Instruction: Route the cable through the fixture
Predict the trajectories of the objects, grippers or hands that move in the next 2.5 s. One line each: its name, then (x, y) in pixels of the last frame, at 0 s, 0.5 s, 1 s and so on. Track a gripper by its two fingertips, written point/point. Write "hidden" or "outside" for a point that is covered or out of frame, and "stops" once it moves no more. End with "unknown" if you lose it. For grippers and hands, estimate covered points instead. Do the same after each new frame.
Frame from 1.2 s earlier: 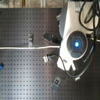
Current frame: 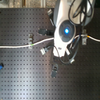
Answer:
white cable with colored marks: (53, 38) (53, 39) (52, 40) (52, 41) (52, 42) (51, 43)
robot's right gripper: (59, 40)/(59, 39) (57, 41)/(58, 40) (56, 41)/(56, 40) (55, 41)/(55, 40) (52, 42)/(53, 41) (53, 43)/(53, 42)

